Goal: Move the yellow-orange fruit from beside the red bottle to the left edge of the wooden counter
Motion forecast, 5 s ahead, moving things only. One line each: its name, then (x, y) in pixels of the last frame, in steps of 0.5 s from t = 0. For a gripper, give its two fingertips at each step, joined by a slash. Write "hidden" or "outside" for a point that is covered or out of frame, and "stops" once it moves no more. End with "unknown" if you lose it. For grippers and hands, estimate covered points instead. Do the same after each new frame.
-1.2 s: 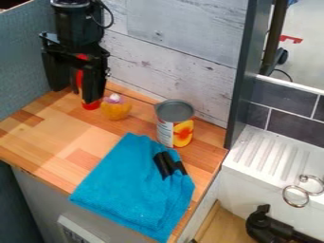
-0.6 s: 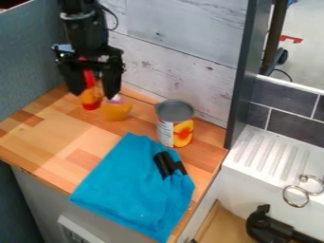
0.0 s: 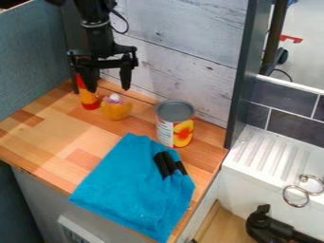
yellow-orange toy fruit: (116, 108) (116, 108) (116, 108) (116, 108) (115, 109) (83, 105) (52, 102) (34, 110) (27, 124) (20, 136) (13, 137)
black robot gripper: (93, 92)/(126, 90) (91, 97)/(123, 94) (93, 102)/(124, 97) (98, 111)/(126, 104) (100, 119)/(121, 114) (68, 115)/(89, 111) (35, 111)/(58, 108) (17, 117)/(41, 115) (8, 131)/(33, 129) (5, 136)/(32, 135) (20, 107)/(53, 111)

